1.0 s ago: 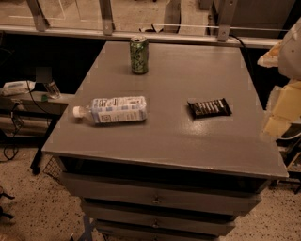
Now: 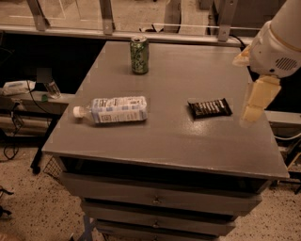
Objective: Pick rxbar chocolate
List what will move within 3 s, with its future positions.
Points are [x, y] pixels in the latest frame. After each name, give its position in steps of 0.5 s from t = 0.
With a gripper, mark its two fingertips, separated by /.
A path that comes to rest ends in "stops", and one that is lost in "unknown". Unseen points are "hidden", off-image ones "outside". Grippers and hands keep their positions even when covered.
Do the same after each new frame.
black chocolate RXBAR: [210, 109] [210, 109] [210, 109] [210, 109] [210, 109] [210, 107] [209, 102]
robot gripper: [244, 126]/[233, 64] [227, 125]/[214, 71] [214, 126]/[200, 79] [211, 128]/[198, 86] [209, 126]/[197, 93] [207, 118]/[200, 98] [206, 110]/[202, 96]

